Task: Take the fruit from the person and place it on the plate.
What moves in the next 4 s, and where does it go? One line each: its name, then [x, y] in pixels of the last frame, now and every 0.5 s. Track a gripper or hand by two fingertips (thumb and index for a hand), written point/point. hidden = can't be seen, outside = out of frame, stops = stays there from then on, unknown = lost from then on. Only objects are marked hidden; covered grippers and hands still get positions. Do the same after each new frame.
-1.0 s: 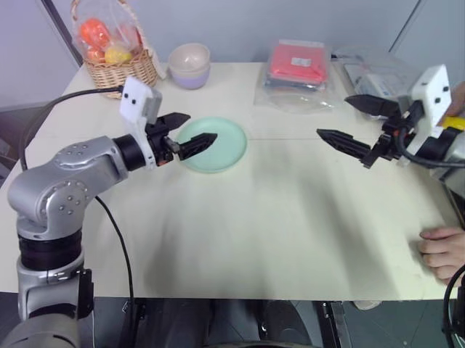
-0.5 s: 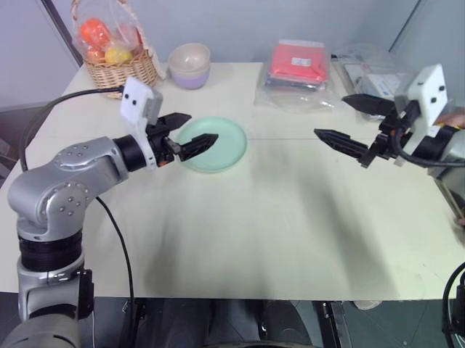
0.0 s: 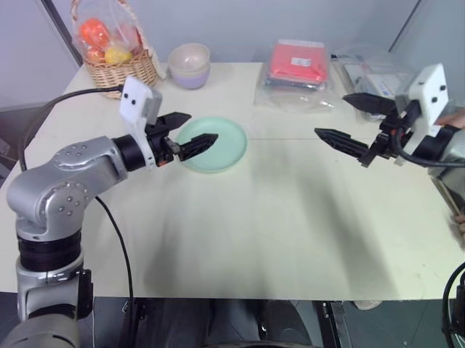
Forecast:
yellow pear: hidden [434, 122] [293, 65] [262, 74] [263, 72] [263, 67] [262, 63] [241, 86] [215, 120]
left gripper: [192, 115]/[219, 135] [192, 115]/[219, 134] [190, 111]/[217, 130] [189, 107]/[216, 124] [188, 107]/[216, 123] [186, 107]/[214, 124] [181, 106]/[210, 122] [164, 116]/[195, 131] [142, 125]/[175, 138]
right gripper: [315, 130]/[342, 97] [315, 129]/[343, 96] [308, 117]/[337, 89] [287, 99]/[316, 82] [263, 95]/[286, 89] [252, 88]/[275, 84] [250, 85]/[267, 80] [231, 106]/[247, 99] [209, 136]/[221, 127]
hand on the left: [438, 124]/[432, 122] [434, 120]/[424, 113] [285, 55]/[270, 64] [254, 69]/[238, 73] [256, 70]/[239, 71] [256, 66]/[237, 66] [258, 64]/[237, 61] [373, 104]/[344, 92] [448, 160]/[396, 148]
hand on the right: [455, 218]/[459, 228] [455, 218]/[458, 228] [455, 218]/[457, 228] outside [456, 216]/[453, 228] [454, 217]/[454, 227] [453, 216]/[454, 225] [450, 214]/[451, 223] [447, 212]/[448, 221]

